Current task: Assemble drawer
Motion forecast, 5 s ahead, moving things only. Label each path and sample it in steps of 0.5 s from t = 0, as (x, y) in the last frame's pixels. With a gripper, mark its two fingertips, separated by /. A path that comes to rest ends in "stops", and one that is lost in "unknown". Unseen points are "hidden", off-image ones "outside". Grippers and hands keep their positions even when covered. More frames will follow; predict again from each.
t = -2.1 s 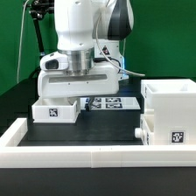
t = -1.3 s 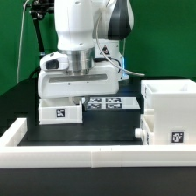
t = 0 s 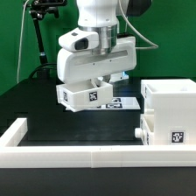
small white drawer with knob: (85, 95) (93, 97) (100, 98) (100, 99) (101, 100) (102, 98) (104, 99) (109, 103) (112, 105) (115, 107) (116, 109)
gripper: (98, 92)/(99, 92) (96, 94)/(97, 93) (94, 94)/(94, 93) (92, 96)/(92, 95) (92, 96)/(92, 96) (94, 96)/(94, 95) (93, 97)/(93, 96) (100, 102)/(100, 101) (102, 104)/(102, 103) (107, 106)/(107, 105) (106, 106)/(106, 106)

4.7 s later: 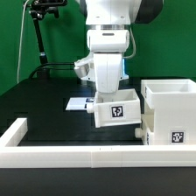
small white drawer with knob: (117, 108) (115, 109) (117, 110) (124, 112) (125, 113) (128, 115) (130, 116) (132, 117) (136, 116) (138, 115) (138, 115)
gripper: (107, 106)/(107, 105) (106, 107)/(106, 106) (109, 107)/(109, 106) (114, 109)/(114, 109) (114, 110)/(114, 110) (115, 111)/(115, 110) (121, 113)/(120, 112) (120, 113)/(120, 112) (123, 112)/(122, 111) (123, 112)/(122, 110) (125, 98)/(120, 90)

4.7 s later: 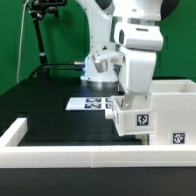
small white drawer with knob: (138, 115) (138, 115) (138, 115) (138, 115) (138, 115) (138, 115) (156, 115) (163, 113) (162, 113) (159, 112) (158, 111)
gripper: (126, 109)/(122, 102) (118, 92)/(113, 83) (100, 97)/(95, 87) (90, 104)/(86, 93) (91, 115)/(87, 101) (110, 115)/(108, 101) (127, 115)/(126, 100) (130, 113)/(130, 98) (128, 114)/(128, 99) (126, 114)/(127, 99) (126, 116)/(126, 101)

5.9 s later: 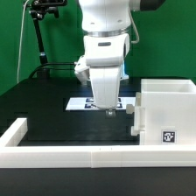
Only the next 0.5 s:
small white drawer with knob: (157, 111) (165, 112)
gripper: (111, 114)/(113, 99) (128, 111)/(130, 96)

